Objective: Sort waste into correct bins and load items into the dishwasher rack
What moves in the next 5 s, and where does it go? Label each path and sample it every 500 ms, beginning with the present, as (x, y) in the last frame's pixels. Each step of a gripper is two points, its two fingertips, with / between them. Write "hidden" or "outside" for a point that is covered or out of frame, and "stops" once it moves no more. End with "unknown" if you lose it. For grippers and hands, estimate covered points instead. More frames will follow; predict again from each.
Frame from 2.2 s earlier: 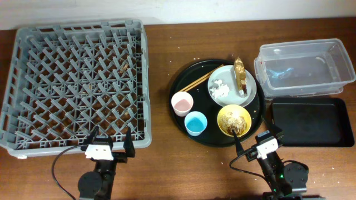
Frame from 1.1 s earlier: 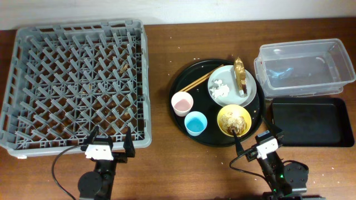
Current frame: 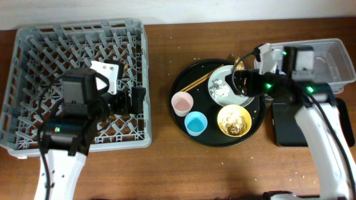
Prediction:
gold wrapper: (240, 77) hidden hidden (299, 67) stops
crumpled white tissue: (220, 89) (220, 89) (220, 89) hidden hidden hidden (290, 82) stops
yellow bowl: (234, 121) (234, 121) (234, 121) (234, 121) (235, 121) (237, 121) (250, 118) (277, 108) (293, 105) (281, 107) (248, 115)
food scraps: (234, 123) (234, 123) (234, 123) (234, 123) (234, 123) (237, 124) (250, 124) (279, 124) (297, 123) stops
robot's right gripper: (226, 78)/(249, 76) (240, 87)/(240, 87) (266, 58)/(280, 69) (218, 94)/(223, 94) (270, 59)/(291, 72) (216, 114)/(225, 114) (222, 115)/(222, 115) (297, 95)/(297, 95) (298, 100)/(298, 100) (296, 100)/(296, 101) (217, 122)/(217, 122)

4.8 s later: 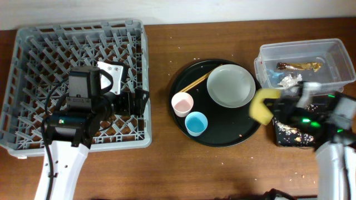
yellow bowl: (264, 106) (225, 129) (225, 126) stops
pink cup: (182, 104) (182, 104) (182, 104) (165, 92) (130, 92) (184, 101) (188, 100) (194, 85) (185, 77) (168, 77) (136, 86)
blue cup: (196, 124) (196, 124) (196, 124) (196, 124) (196, 124) (196, 124) (196, 123) (197, 118) (194, 108) (183, 105) (186, 105)
robot's left gripper: (120, 91)/(147, 95) (120, 91)/(148, 95) (164, 91)/(179, 95) (158, 94)/(158, 94) (118, 86)/(118, 86) (174, 98)/(174, 98) (160, 94)/(183, 98) (147, 78)/(166, 76) (160, 69)/(163, 71) (175, 75)/(173, 78) (91, 98)/(105, 90)
robot's right gripper: (259, 102)/(259, 102) (211, 131)/(226, 127) (238, 97)/(253, 101) (237, 98)/(252, 102) (237, 98)/(252, 102) (232, 102)/(248, 104) (198, 100)/(210, 97) (198, 100)/(198, 100) (193, 73)/(193, 73) (188, 64)/(188, 64) (216, 78)/(227, 85)

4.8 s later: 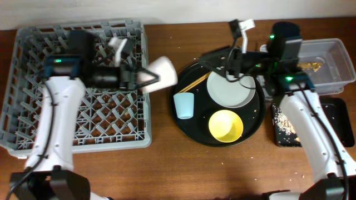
pink cup: (159, 75) (103, 102) (70, 118) stops
blue cup: (184, 105) (188, 105) (189, 105) (188, 105) (188, 105) (187, 104) (183, 98) (187, 97) (194, 97) (196, 98) (195, 93)
robot's left gripper: (155, 80)/(160, 78) (58, 116)/(73, 106) (66, 120)/(88, 102) (142, 94)/(159, 96) (148, 99)/(165, 99) (147, 100)/(165, 99) (147, 100)/(165, 99) (146, 100)/(163, 99) (144, 99)/(162, 98) (127, 93)/(141, 87) (127, 93)/(141, 88)
robot's right gripper: (199, 60)/(202, 57) (230, 93)/(247, 98) (209, 102)/(225, 100) (194, 89)/(211, 84) (186, 99)/(198, 84) (187, 104)/(192, 94) (193, 105)/(193, 105) (188, 104)/(190, 103) (203, 98)/(212, 96) (204, 102)/(212, 96) (196, 100)/(202, 96)

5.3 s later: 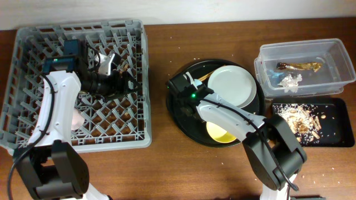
blue cup: (195, 90) (195, 103) (196, 116) (196, 109) (189, 92) (170, 86) (162, 74) (150, 82) (94, 108) (100, 114) (100, 114)
robot's left gripper: (127, 93)/(141, 88) (129, 93)/(142, 87) (132, 91)/(145, 87) (132, 93)/(145, 89) (147, 84)/(151, 80) (170, 83)/(168, 84) (153, 79)/(151, 85) (144, 87)/(151, 87) (85, 113)/(103, 107) (93, 117)/(117, 108) (116, 75)/(147, 83)
robot's right gripper: (197, 96)/(201, 93) (204, 94)/(204, 94) (206, 116)/(207, 116) (205, 107)/(213, 106) (198, 81)/(198, 81) (177, 74)/(177, 74) (173, 63)/(173, 63) (184, 63)/(187, 63) (216, 89)/(226, 89) (215, 92)/(229, 92) (228, 94)/(251, 94)

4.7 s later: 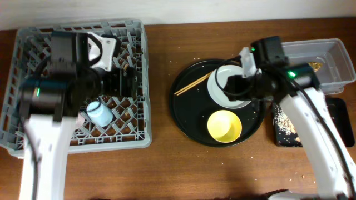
wooden chopstick: (196, 81) (196, 81) (196, 81) (196, 81) (196, 81) (196, 82) (196, 82) (196, 83) (196, 83) (190, 82) (166, 74)
robot's left gripper: (109, 76)/(137, 78) (116, 76)/(147, 84) (121, 77)/(149, 85) (192, 79)/(197, 83) (194, 73)/(201, 80) (193, 69)/(200, 75) (190, 74)/(196, 79) (191, 75)/(198, 82) (189, 80)/(197, 87) (190, 75)/(198, 82) (192, 85)/(192, 85)
robot's right gripper: (224, 91)/(238, 91) (224, 94)/(252, 94) (227, 107)/(246, 107) (241, 96)/(262, 104) stops

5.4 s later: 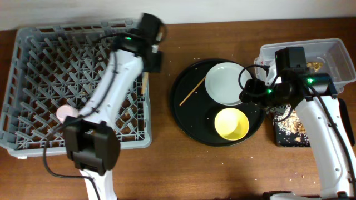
wooden chopstick: (146, 67) (140, 68) (143, 71) (156, 89) (181, 114) (203, 129) (198, 123) (184, 106) (170, 88) (145, 77) (137, 73)
robot's left gripper: (151, 65)/(151, 65) (137, 65)/(146, 65) (131, 64)/(136, 64) (138, 80)/(139, 80) (135, 75)/(142, 75) (180, 104)/(192, 108) (196, 127)/(207, 134) (199, 131)/(202, 133) (170, 93)/(170, 93) (133, 75)/(133, 75) (142, 82)/(144, 82)

